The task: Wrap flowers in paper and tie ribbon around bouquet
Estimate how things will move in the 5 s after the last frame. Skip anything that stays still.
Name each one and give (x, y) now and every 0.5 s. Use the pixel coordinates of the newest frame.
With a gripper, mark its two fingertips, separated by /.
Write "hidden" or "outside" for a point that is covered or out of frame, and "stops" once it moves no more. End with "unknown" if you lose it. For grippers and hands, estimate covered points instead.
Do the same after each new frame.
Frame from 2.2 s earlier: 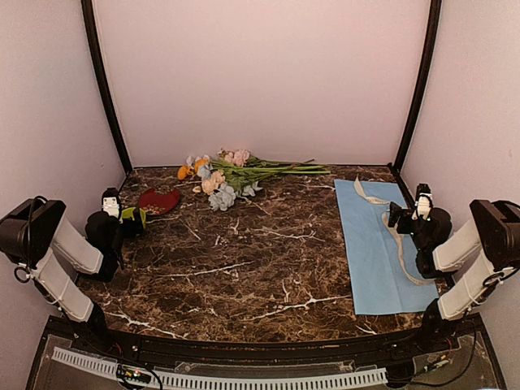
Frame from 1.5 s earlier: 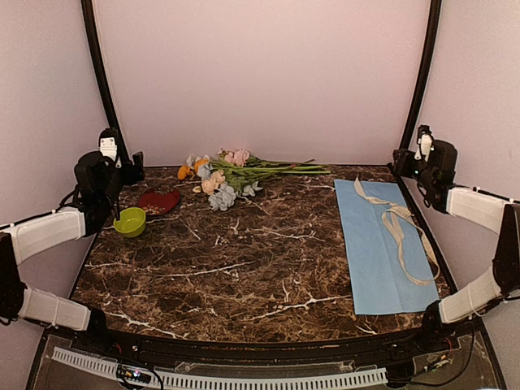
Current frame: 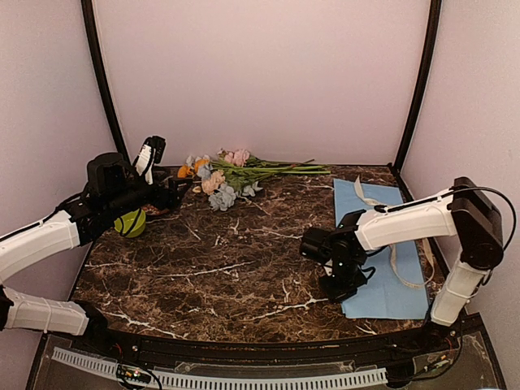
blue wrapping paper: (377, 251) (313, 268) (273, 279) (272, 280) (272, 280) (272, 279) (271, 279) (267, 274) (260, 266) (256, 263) (256, 263)
cream ribbon: (397, 232) (373, 239) (357, 244) stops
robot's left gripper: (172, 171)/(193, 182) (171, 170)/(192, 182) (164, 178)/(183, 189) (208, 244)/(221, 261) (224, 255)/(232, 273) (219, 246)/(229, 267) (225, 319)/(214, 353) (211, 321)/(201, 348) (215, 308)/(209, 333) (233, 314)/(228, 340) (238, 310)/(235, 326)
robot's right gripper: (339, 302)/(339, 301) (246, 320)/(246, 320) (230, 308)/(243, 294) (286, 252)/(295, 250) (338, 236)/(347, 236) (377, 216)/(387, 216) (309, 266)/(322, 260) (299, 289)/(314, 282) (287, 274)/(301, 270) (283, 274)/(296, 270) (281, 275)/(295, 271)

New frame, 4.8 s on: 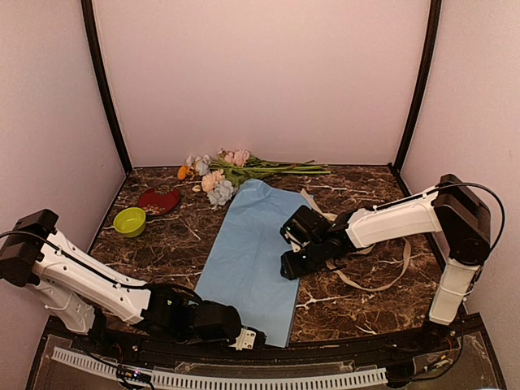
blue wrapping paper: (255, 263) (256, 261) (260, 250) (266, 235) stops
robot's left gripper: (235, 314)/(231, 334) (240, 312)/(239, 318) (237, 297)/(238, 297) (228, 270)/(228, 270) stops
robot's right gripper: (282, 274)/(295, 271) (281, 275)/(295, 271) (310, 256)/(324, 255) (362, 238)/(376, 238) (299, 241)/(303, 234) (282, 257)/(282, 249) (282, 262)/(285, 248) (285, 265)/(286, 256) (290, 259)/(291, 247) (282, 265)/(282, 258) (285, 277)/(284, 269)

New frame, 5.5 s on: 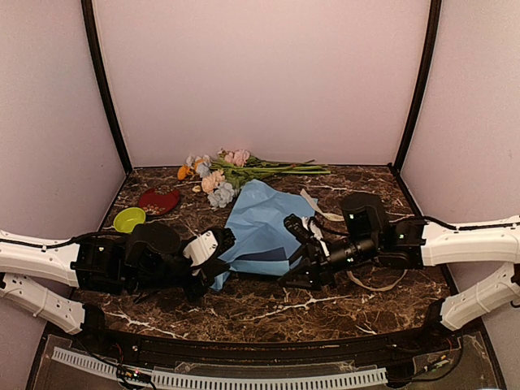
blue wrapping paper: (266, 233) (263, 238) (259, 243) (258, 245) (258, 245) (246, 243) (239, 250) (235, 260) (236, 265) (240, 265) (250, 267)
cream ribbon: (363, 242) (363, 242) (363, 242) (363, 242) (363, 242) (365, 241) (369, 243) (374, 245) (375, 244) (392, 240) (394, 240)
robot's left gripper: (227, 265)/(228, 266) (231, 270)/(235, 280) (247, 259)/(255, 279) (257, 263)/(264, 276) (262, 272)/(262, 273) (187, 198)/(188, 199) (137, 220)/(137, 220) (126, 241)/(126, 241) (127, 245)/(128, 245) (136, 240)/(136, 240) (144, 239)/(145, 239)
robot's right gripper: (279, 284)/(279, 274) (274, 277)/(274, 276) (271, 285)/(271, 285) (272, 287)/(272, 286) (274, 287)/(274, 286) (279, 298)/(279, 298) (278, 341)/(277, 338) (296, 252)/(306, 247) (352, 247)/(359, 248) (398, 233)/(405, 237) (347, 227)/(367, 229)

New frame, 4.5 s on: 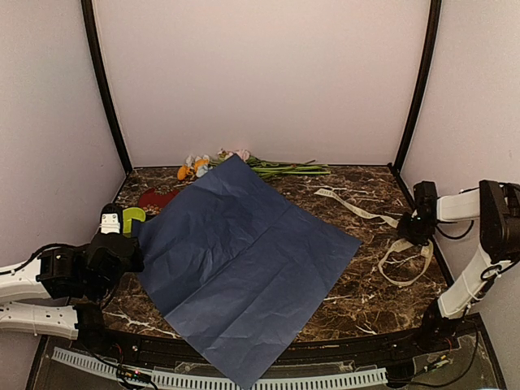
blue wrapping paper: (240, 265) (251, 267) (261, 269) (272, 271) (286, 275) (297, 276) stops
peach flower stem: (242, 177) (242, 177) (242, 177) (242, 177) (242, 177) (242, 177) (242, 177) (242, 177) (242, 177) (238, 183) (226, 201)
robot's left gripper: (136, 239)/(137, 239) (145, 240)/(146, 240) (167, 255)/(168, 255) (171, 260)/(172, 260) (182, 263)/(183, 263) (195, 269)/(195, 269) (189, 241)/(208, 245) (219, 192)/(240, 196) (224, 191)/(236, 196) (221, 190)/(221, 191) (200, 154)/(200, 155)
robot's right gripper: (399, 233)/(406, 237) (345, 230)/(365, 232) (346, 242)/(368, 238) (365, 243)/(389, 243) (365, 217)/(388, 217) (316, 220)/(334, 216) (324, 235)/(342, 231) (322, 227)/(340, 223) (322, 230)/(340, 225) (323, 225)/(341, 220) (322, 191)/(339, 184)

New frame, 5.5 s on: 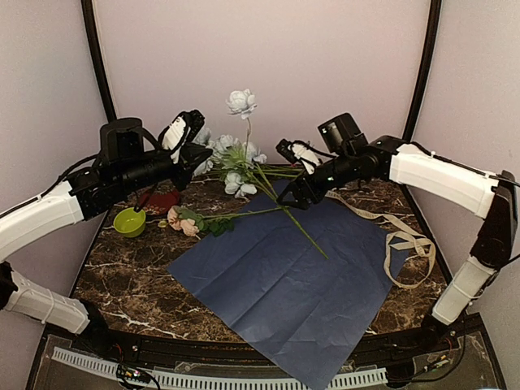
pale blue flower stem: (253, 171) (252, 180) (258, 180) (294, 208) (310, 220) stops
peach flower stem: (215, 219) (215, 219) (215, 219) (215, 219) (214, 217) (213, 213) (211, 210) (211, 191) (222, 182) (254, 214) (263, 219)
robot's left gripper: (210, 151)/(210, 152) (214, 162)/(214, 163) (201, 151)/(217, 167) (204, 183)/(221, 189) (199, 196)/(222, 198) (211, 206)/(227, 218) (214, 216)/(215, 217) (202, 179)/(203, 180) (219, 186)/(219, 188) (242, 211)/(242, 214) (241, 213)/(241, 216)
robot's right gripper: (279, 201)/(293, 187) (265, 216)/(272, 210) (270, 213)/(271, 213) (304, 229)/(305, 229) (311, 229)/(324, 231) (313, 223)/(326, 224) (313, 225)/(326, 225) (312, 216)/(326, 214) (316, 155)/(330, 149) (272, 217)/(282, 210) (272, 229)/(272, 229)

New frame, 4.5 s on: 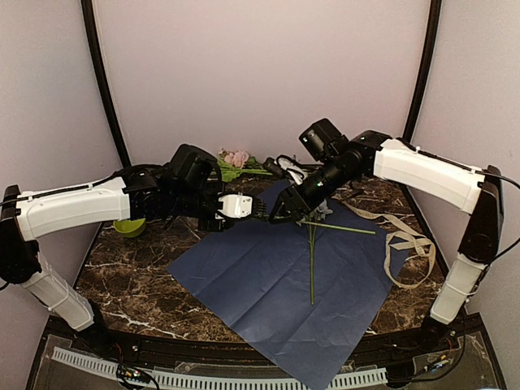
peach flower stem: (256, 216) (264, 219) (276, 213) (289, 220) stops
orange flower stem: (238, 170) (238, 170) (238, 170) (238, 170) (238, 170) (238, 170) (238, 170) (238, 170) (237, 168) (247, 166) (258, 164)
robot's left gripper: (242, 212)/(242, 214) (241, 214)/(241, 216) (224, 182)/(239, 218) (202, 240)/(221, 253) (197, 254)/(215, 264) (201, 176)/(220, 181) (204, 166)/(219, 180) (207, 162)/(217, 178) (209, 172)/(210, 173) (195, 139)/(196, 139) (206, 155)/(206, 156)
robot's right gripper: (271, 220)/(281, 214) (272, 229)/(272, 229) (285, 224)/(286, 224) (287, 230)/(287, 230) (289, 219)/(300, 224) (320, 189)/(331, 197) (325, 192)/(336, 199) (316, 200)/(329, 206) (310, 202)/(323, 205) (322, 179)/(335, 181) (329, 158)/(340, 158)

